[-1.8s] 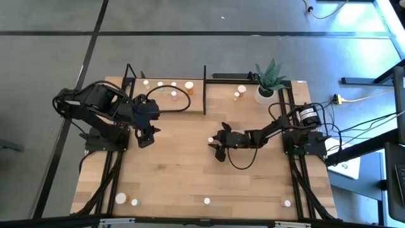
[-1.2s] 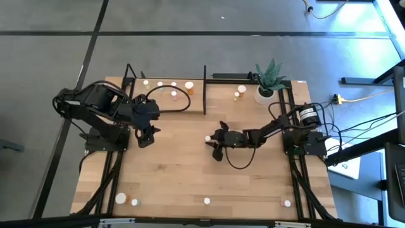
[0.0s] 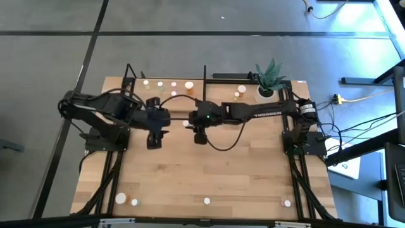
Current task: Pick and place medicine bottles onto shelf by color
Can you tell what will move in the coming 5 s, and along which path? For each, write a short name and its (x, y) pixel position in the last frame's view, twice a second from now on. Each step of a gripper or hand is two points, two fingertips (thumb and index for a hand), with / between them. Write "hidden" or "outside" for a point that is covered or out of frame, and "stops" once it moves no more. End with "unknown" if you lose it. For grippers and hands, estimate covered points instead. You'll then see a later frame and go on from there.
robot's left gripper: (168, 121)/(168, 131) (180, 116)/(180, 126) (182, 119)/(182, 128) (184, 119)/(183, 128) (184, 117)/(183, 127) (184, 117)/(183, 124) (184, 119)/(183, 123) (184, 119)/(183, 123) (179, 118)/(179, 122) (158, 97)/(161, 100) (146, 85)/(149, 88)
robot's right gripper: (186, 127)/(186, 122) (183, 125)/(183, 120) (183, 126)/(183, 121) (183, 126)/(183, 120) (183, 125)/(182, 120) (182, 125)/(182, 119) (182, 125)/(182, 119) (182, 126)/(182, 118) (188, 127)/(189, 116) (194, 120)/(195, 110) (198, 113)/(199, 102)

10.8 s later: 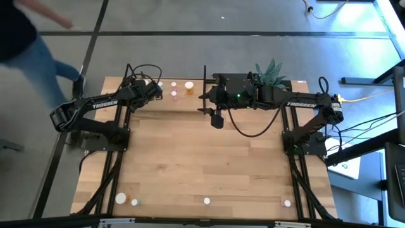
passerby's hand: (68, 28)/(73, 26) (25, 161)/(34, 156) outside outside outside outside outside outside outside outside outside
robot's left gripper: (144, 94)/(149, 93) (143, 94)/(149, 93) (141, 95)/(149, 94) (141, 91)/(149, 90) (150, 83)/(158, 87) (151, 97)/(156, 105) (149, 126)/(149, 135) (139, 146)/(138, 155) (140, 151)/(139, 161) (145, 170)/(144, 181) (138, 194)/(133, 206)
robot's right gripper: (198, 109)/(199, 98) (198, 109)/(199, 98) (198, 109)/(199, 98) (198, 109)/(199, 98) (198, 109)/(199, 98) (198, 109)/(199, 98) (198, 109)/(199, 98) (197, 110)/(199, 99) (208, 146)/(206, 134) (222, 177)/(216, 166) (214, 179)/(210, 166)

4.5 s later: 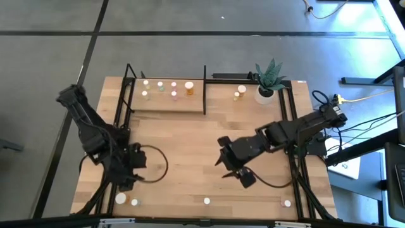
robot's left gripper: (146, 168)/(144, 179) (138, 193)/(133, 205) (137, 197)/(133, 208) (137, 197)/(134, 208) (138, 196)/(135, 207) (137, 194)/(135, 205) (139, 198)/(137, 208) stops
robot's right gripper: (222, 177)/(216, 165) (214, 179)/(210, 166) stops

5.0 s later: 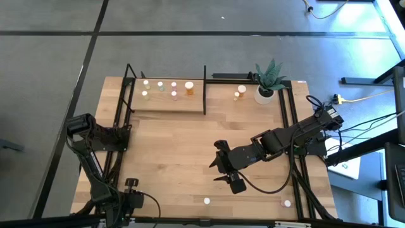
robot's left gripper: (138, 200)/(137, 206) (140, 202)/(139, 208) (143, 197)/(142, 202) (150, 177)/(150, 183) (153, 141)/(155, 145) (155, 117)/(157, 120) (156, 93)/(159, 96) (160, 91)/(163, 95) stops
robot's right gripper: (214, 180)/(210, 168) (214, 179)/(210, 167) (214, 179)/(210, 167) (211, 174)/(208, 162) (204, 151)/(203, 139) (203, 125)/(203, 113) (203, 104)/(204, 93) (200, 105)/(200, 94) stops

